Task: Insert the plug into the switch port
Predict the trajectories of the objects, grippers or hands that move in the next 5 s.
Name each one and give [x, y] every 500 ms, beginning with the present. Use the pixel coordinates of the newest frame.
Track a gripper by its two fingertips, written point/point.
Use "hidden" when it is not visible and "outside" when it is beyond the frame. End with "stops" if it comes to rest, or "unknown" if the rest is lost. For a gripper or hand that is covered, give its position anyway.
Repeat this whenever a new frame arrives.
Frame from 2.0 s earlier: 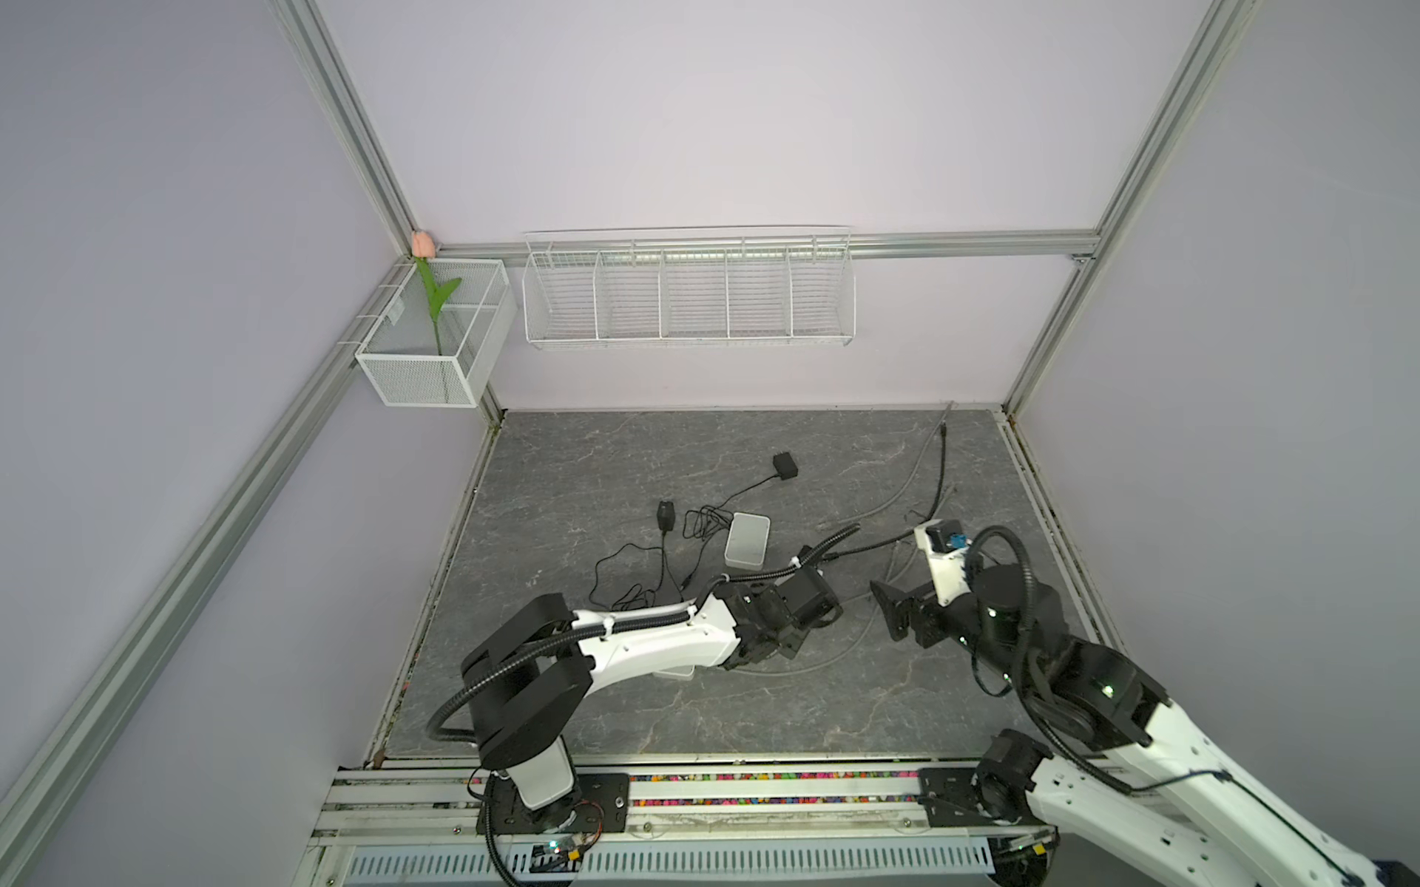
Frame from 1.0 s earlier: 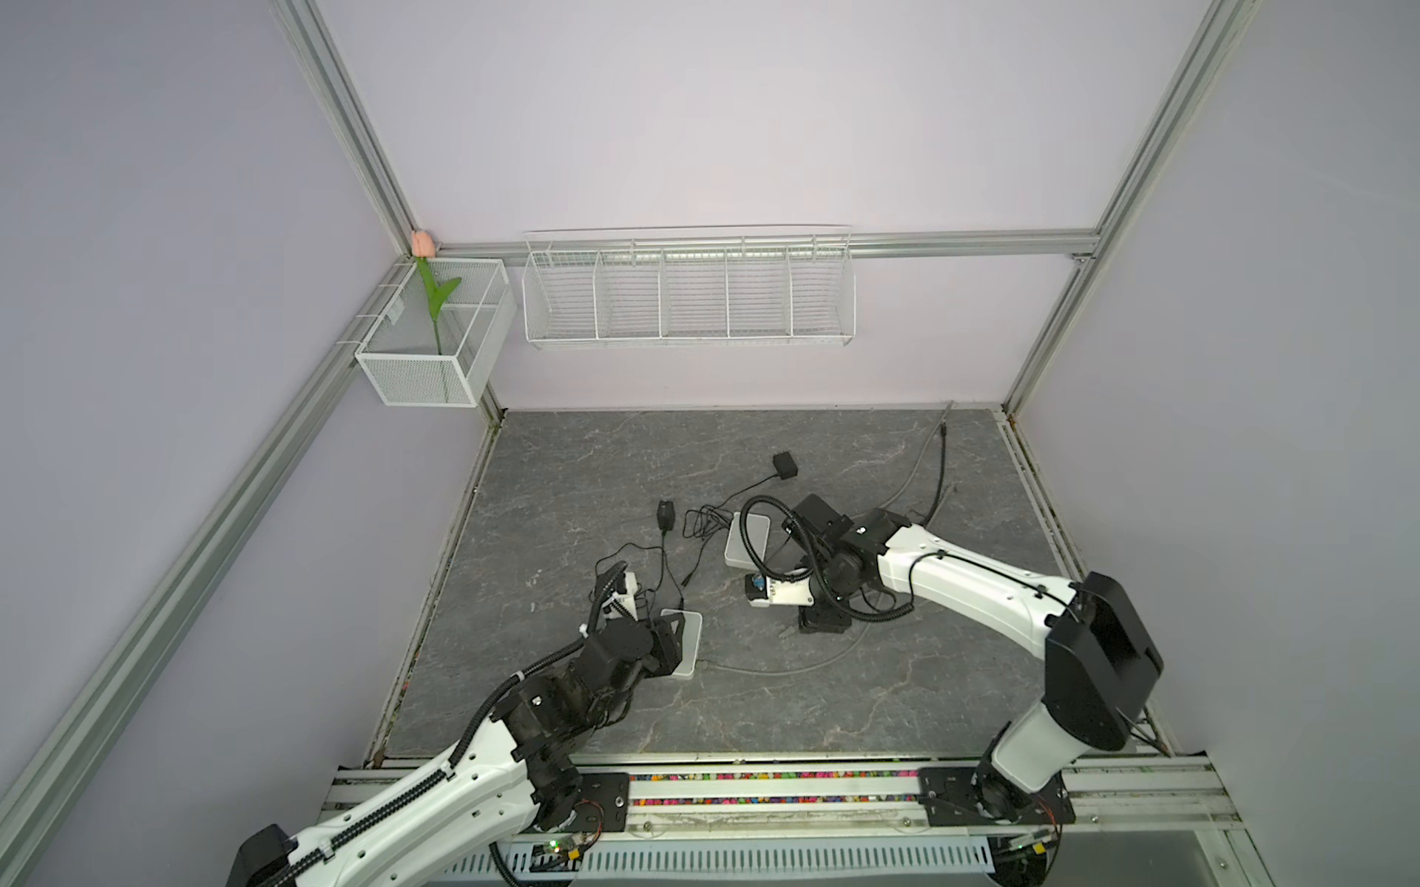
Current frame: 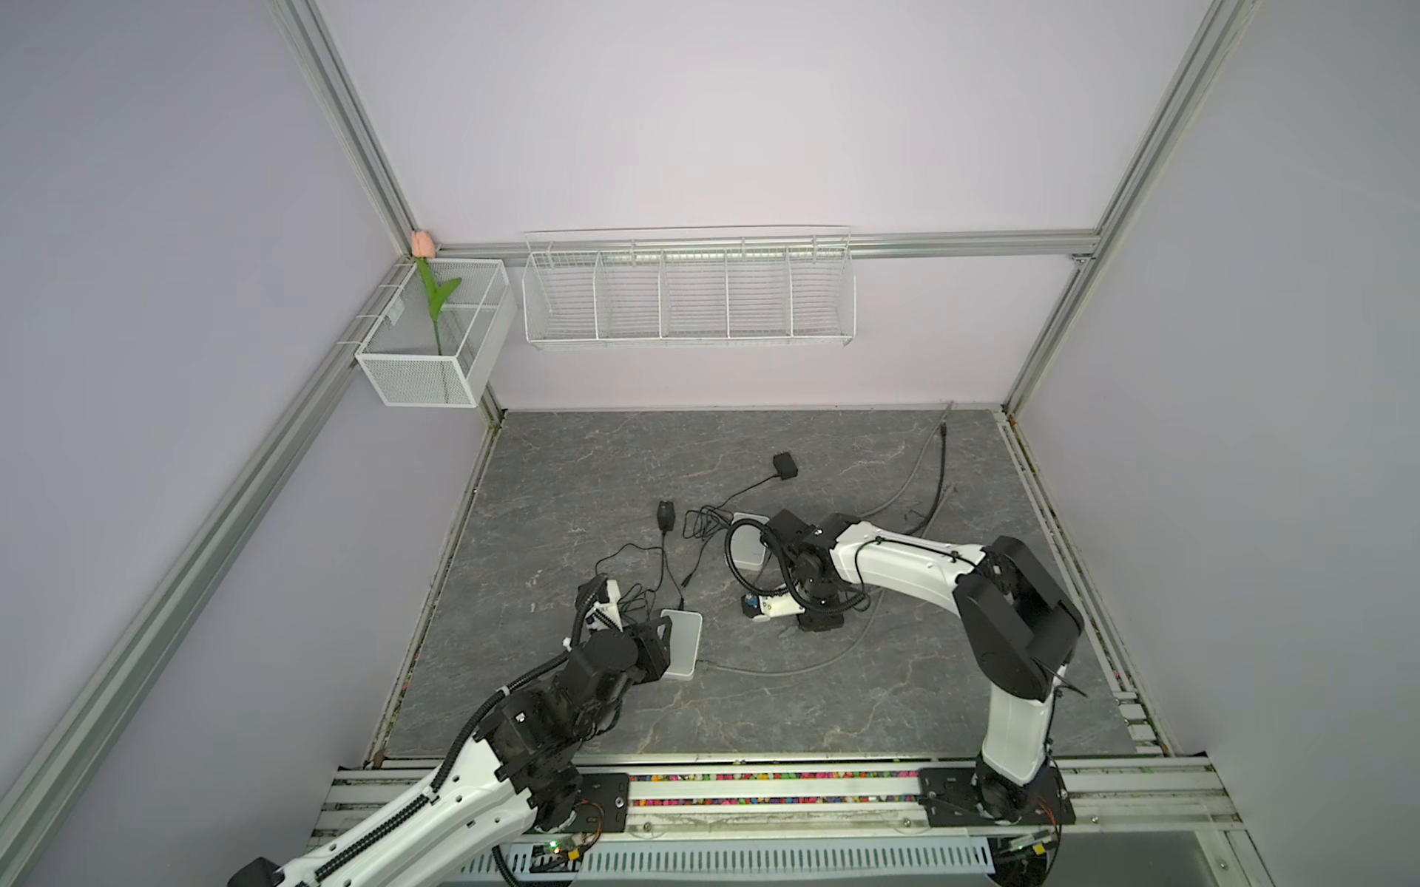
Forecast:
thin grey ethernet cable: [874, 568] [874, 568] [861, 590] [847, 606] [841, 612] [839, 614] stops
left gripper: [657, 625]/[659, 672] [652, 623]/[652, 672] [643, 625]/[650, 661] [664, 620]/[661, 663] [673, 619]/[663, 663] [677, 619]/[663, 663] stops
right gripper: [801, 623]/[812, 625] [799, 628]/[808, 630] [777, 639]/[785, 643] [752, 647]/[761, 654] [743, 651]/[752, 657] [739, 652]/[748, 659] [736, 651]/[745, 657] [732, 659]/[741, 665] [728, 661]/[737, 667] stops

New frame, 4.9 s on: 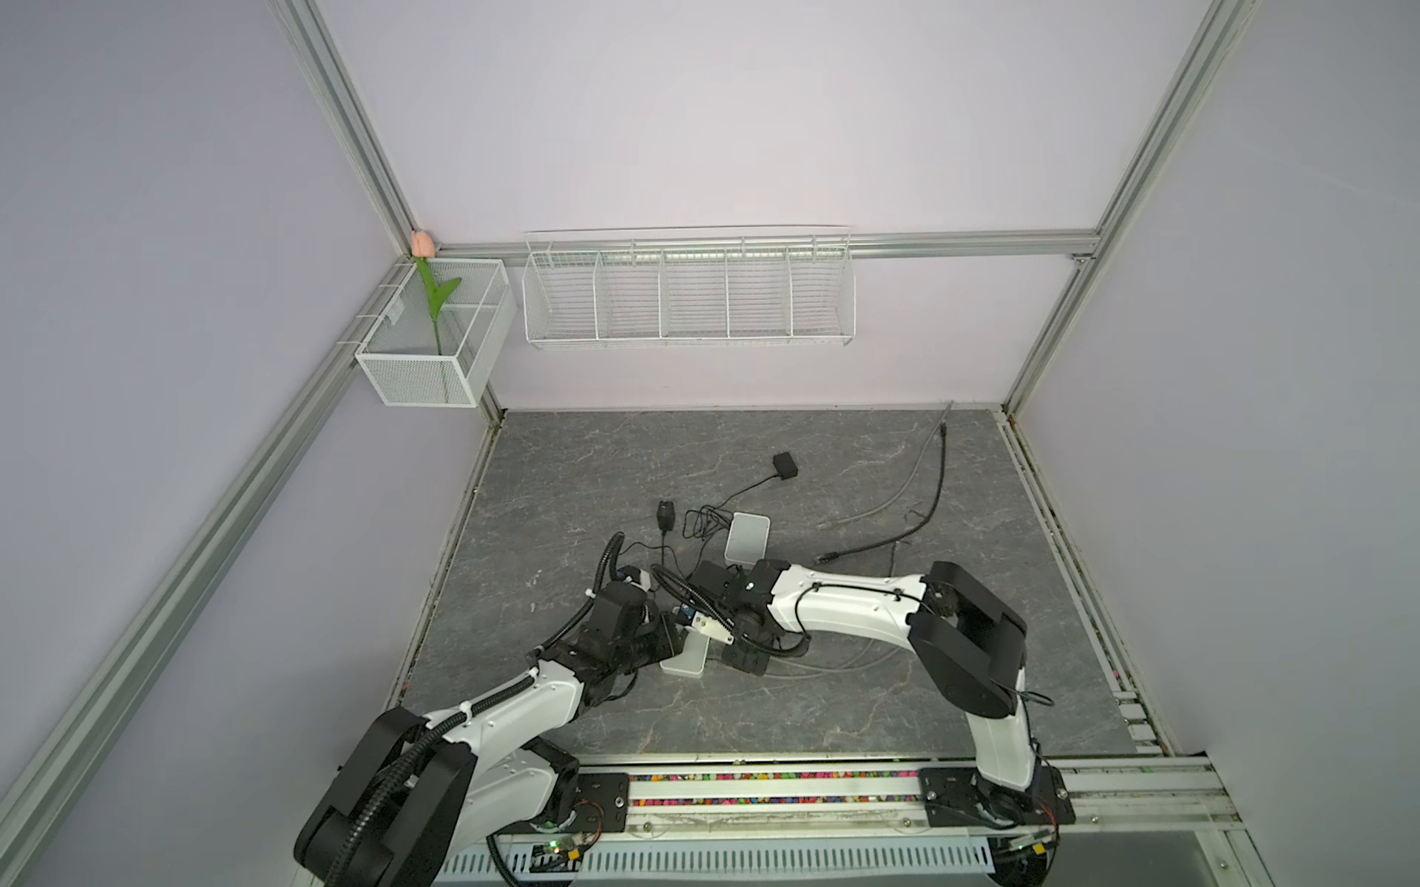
right gripper: [721, 656]/[730, 663] [719, 654]/[728, 661] [716, 660]/[725, 666] [714, 660]/[723, 667] [714, 654]/[723, 659] [716, 646]/[725, 651] [719, 638]/[728, 642] [721, 630]/[730, 634] stops

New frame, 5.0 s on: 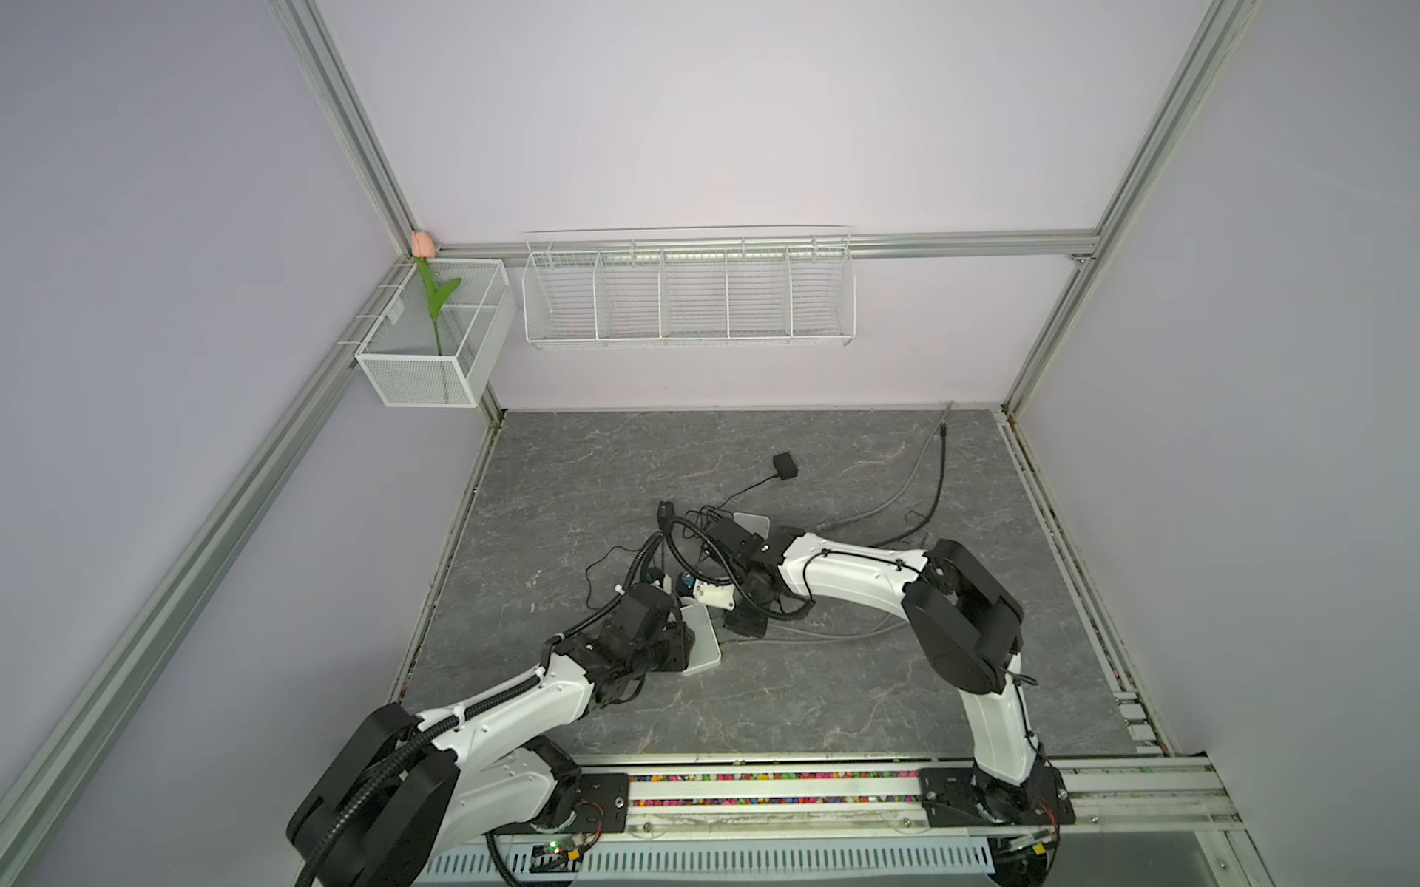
white network switch box: [695, 639] [683, 645] [682, 645] [683, 642] [685, 639] [688, 636] [690, 630] hidden hidden hidden [628, 628]
thin grey ethernet cable: [832, 619] [830, 623] [830, 623] [830, 623] [830, 623] [830, 623] [832, 619] [832, 619] [832, 619] [803, 623] [803, 623]
left gripper: [679, 616]/[686, 665] [674, 619]/[674, 663] [674, 615]/[674, 657] [674, 612]/[674, 653] [676, 607]/[676, 645] [679, 601]/[677, 639] [690, 571]/[692, 603] [705, 597]/[707, 636] [714, 612]/[717, 656] [648, 603]/[639, 652] [679, 572]/[674, 612]
right gripper: [723, 625]/[732, 630] [719, 636]/[730, 643] [719, 636]/[730, 643] [717, 635]/[728, 641] [718, 631]/[730, 637] [719, 628]/[732, 636] [744, 621]/[772, 644] [787, 585]/[808, 616] [814, 563]/[832, 599] stops

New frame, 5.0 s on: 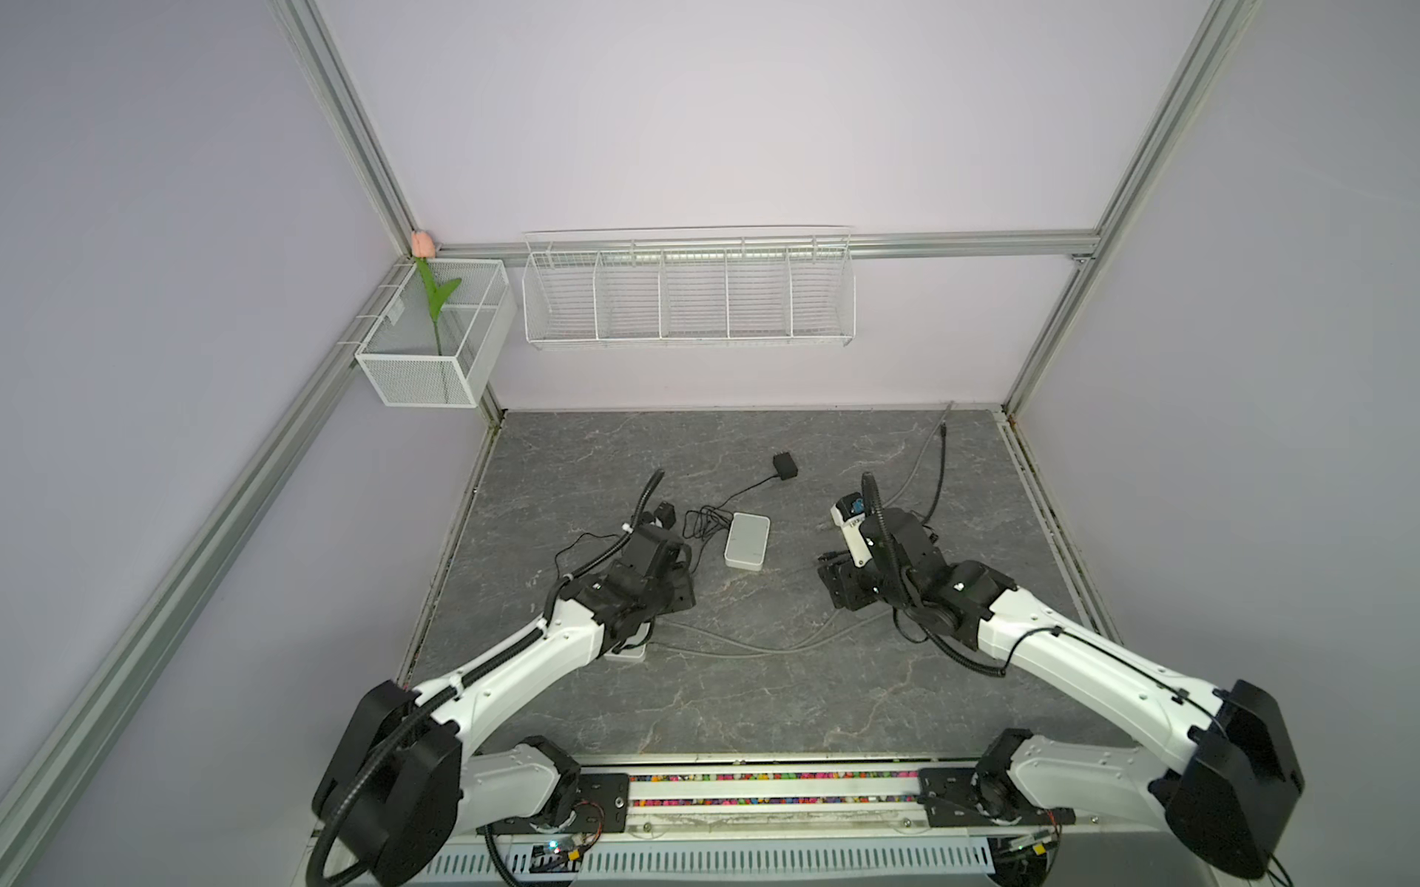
black power adapter with bundled cord: [737, 503] [737, 503] [737, 503] [740, 503] [750, 501] [761, 496] stops
left gripper: [679, 572]/[674, 612] [710, 532]/[693, 567] [710, 534]/[698, 556] [712, 542]/[703, 553] [731, 530]/[728, 539] [750, 518]/[750, 529] [761, 515]/[761, 526] stops
right gripper: [819, 565]/[839, 605] [828, 571]/[851, 609] [832, 575]/[857, 615] [830, 581]/[858, 621] [807, 586]/[843, 623] [777, 577]/[817, 607] [756, 562]/[798, 588] [745, 543]/[785, 570] [743, 546]/[774, 565] [748, 546]/[769, 561] [752, 546]/[763, 556]

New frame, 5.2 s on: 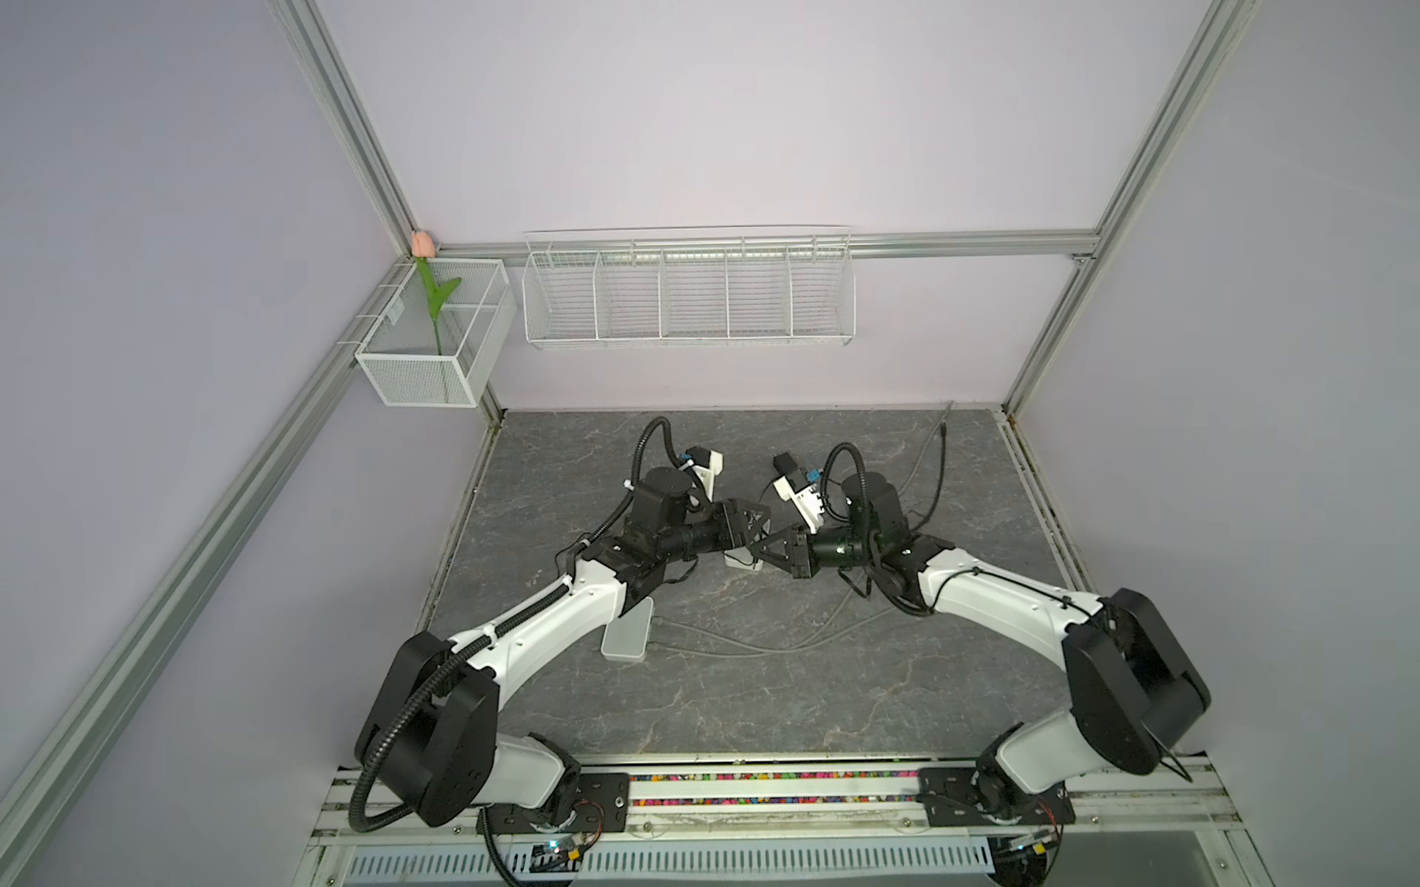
white network switch box: [748, 541] [748, 541] [748, 541] [748, 541] [748, 541] [747, 543] [748, 552] [761, 564] [757, 579] stops
black power adapter with bundled cord: [766, 492] [772, 441] [769, 472] [773, 477] [775, 477] [777, 477] [780, 479] [783, 488] [774, 494] stops
left gripper: [763, 510]/[763, 530] [754, 503]/[739, 539] [754, 531]/[744, 562] [766, 531]/[748, 555] [766, 543]/[730, 538] [769, 553]/[730, 546] [767, 563]/[730, 553] [774, 585]/[743, 569] [772, 603]/[741, 590] stops
right gripper: [754, 546]/[761, 554] [799, 377]/[803, 386] [784, 473]/[788, 482] [785, 486]/[790, 495] [787, 487]/[791, 495] [793, 480]/[798, 487] [797, 478]/[802, 485] [788, 488]/[793, 494] [763, 520]/[768, 526] [766, 532]/[770, 539] [767, 540]/[771, 547]

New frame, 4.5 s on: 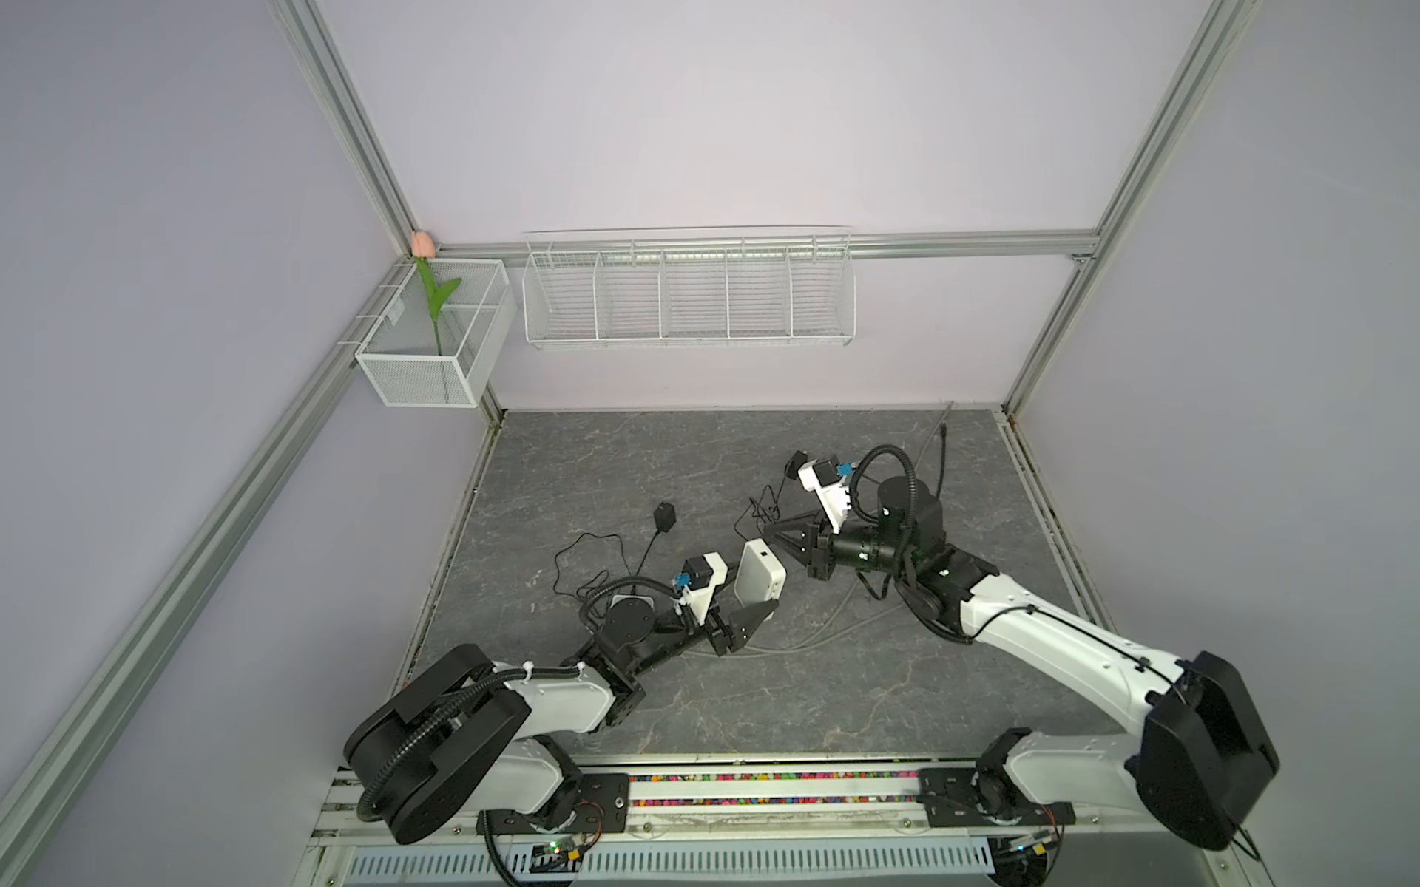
right gripper: [766, 532]/[770, 539] [767, 540]/[771, 547] [768, 546]/[772, 554] [767, 546]/[771, 554] [763, 545]/[767, 554] [761, 543]/[765, 552] [759, 541]/[764, 550] [757, 542]/[761, 551] [753, 544]/[758, 553] [749, 548]/[753, 557] [742, 549]/[746, 558]

